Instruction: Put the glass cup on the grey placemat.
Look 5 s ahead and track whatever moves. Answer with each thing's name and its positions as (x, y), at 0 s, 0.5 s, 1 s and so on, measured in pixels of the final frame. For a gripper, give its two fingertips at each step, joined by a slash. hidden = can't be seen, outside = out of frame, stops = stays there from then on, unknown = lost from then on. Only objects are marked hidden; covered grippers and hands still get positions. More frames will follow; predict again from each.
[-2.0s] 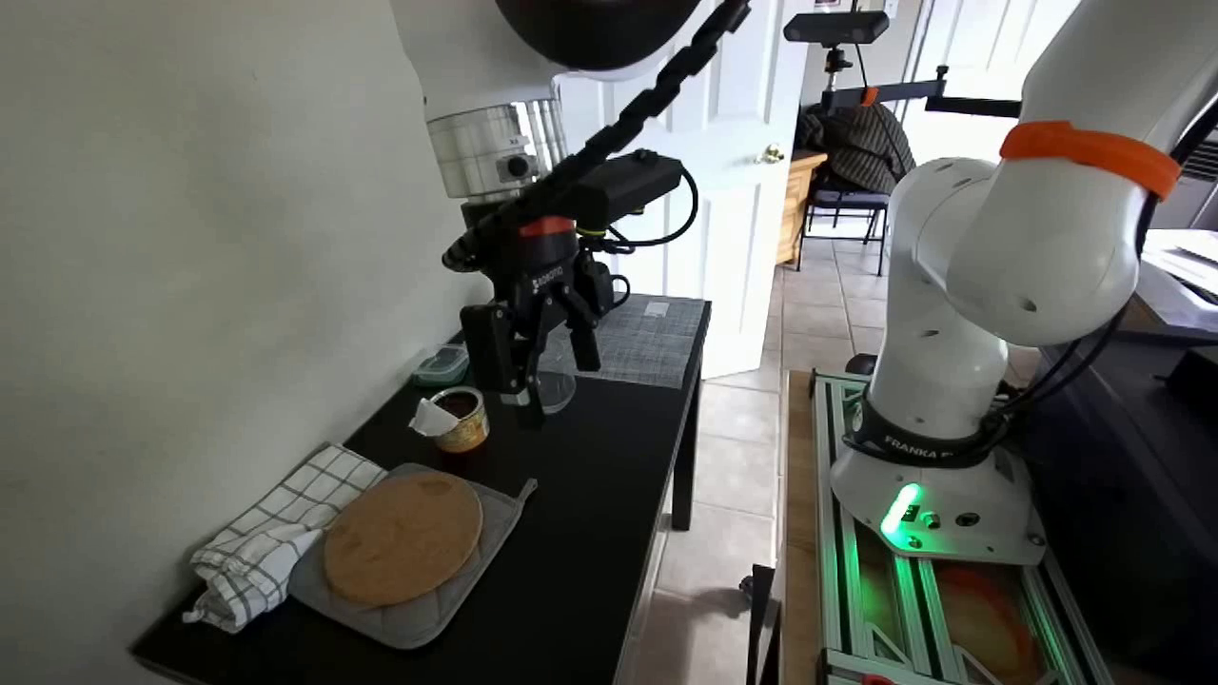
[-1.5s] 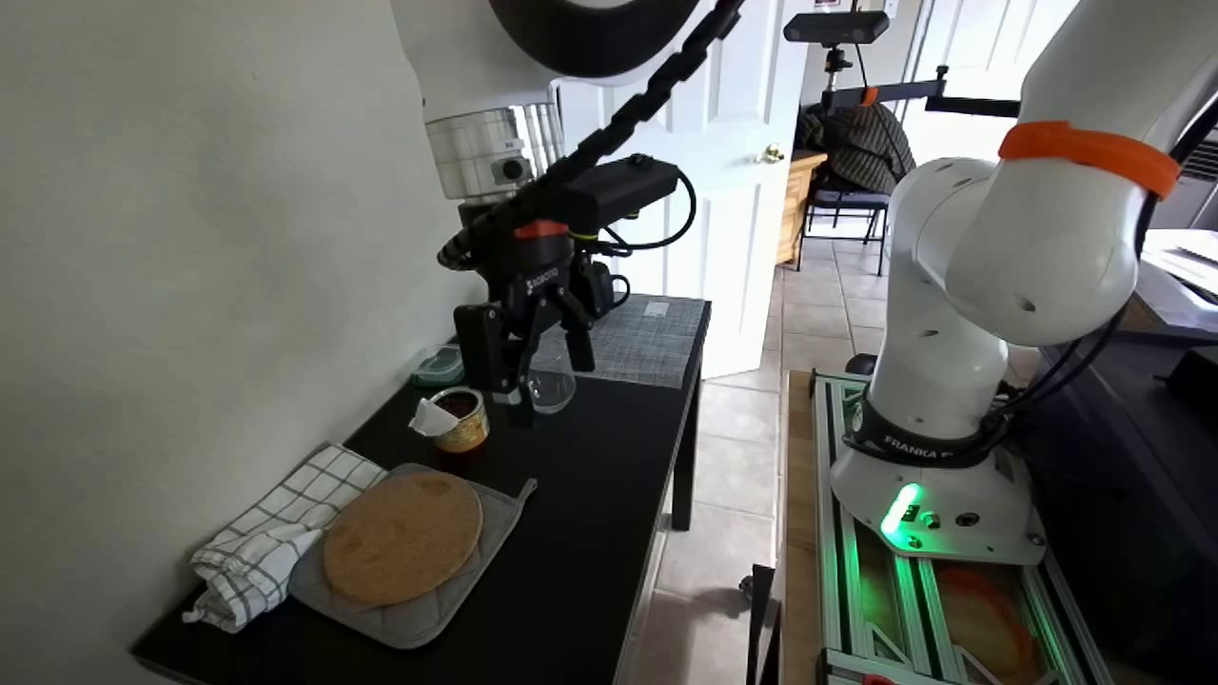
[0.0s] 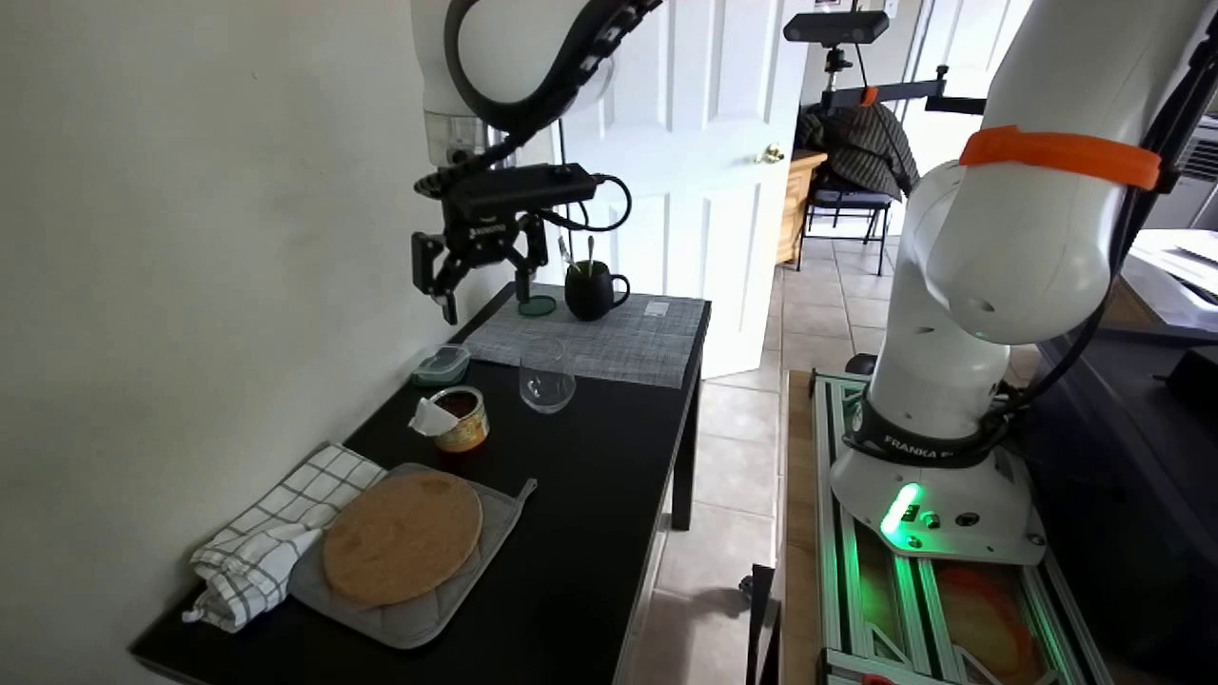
gripper: (522, 304)/(458, 325) (481, 266)/(415, 280) (516, 266)/(457, 277) (579, 257)/(532, 271) (593, 254)/(547, 268) (583, 277)/(539, 285) (576, 296)/(538, 306) (574, 296)/(540, 316) (588, 314)/(558, 340) (583, 323)/(550, 350) (574, 334)/(546, 356)

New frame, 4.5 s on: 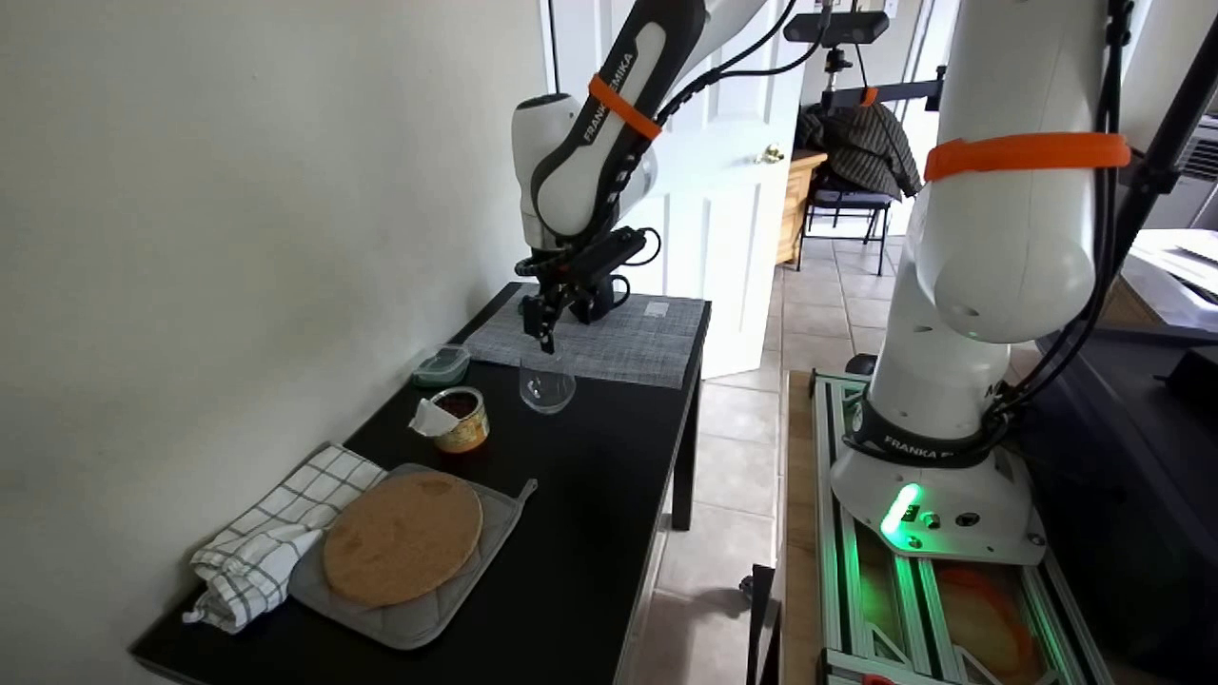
clear glass cup: (546, 379) (546, 379) (536, 372) (522, 363) (529, 340) (540, 313) (544, 315) (534, 308) (532, 306) (536, 312) (539, 317)
gripper: (583, 323)/(550, 351) (573, 335)/(547, 356) (564, 356)/(558, 361) (544, 348)/(543, 349) (529, 280)/(527, 282) (547, 283)/(545, 284) (562, 294)/(560, 295) (554, 291)/(552, 292) (549, 285)/(547, 286) (555, 292)/(553, 294) (555, 299)/(554, 300)

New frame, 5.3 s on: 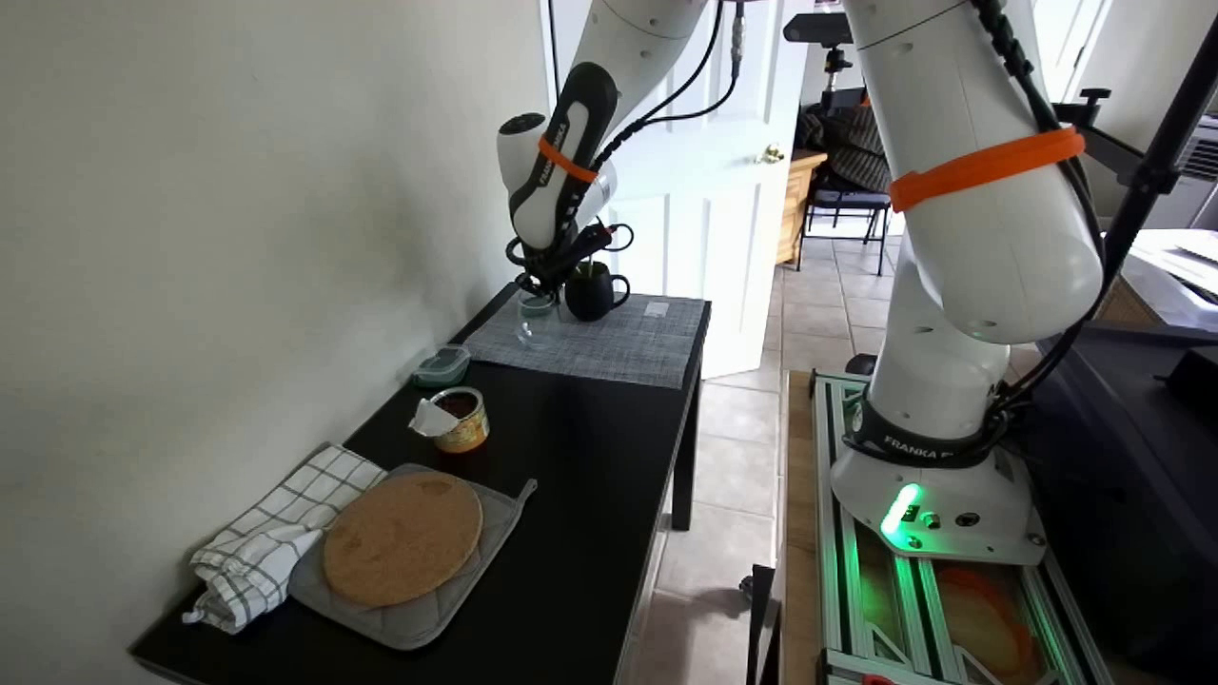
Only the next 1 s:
gripper: (555, 302)/(553, 303) (561, 300)/(547, 308) (564, 274)/(529, 292)

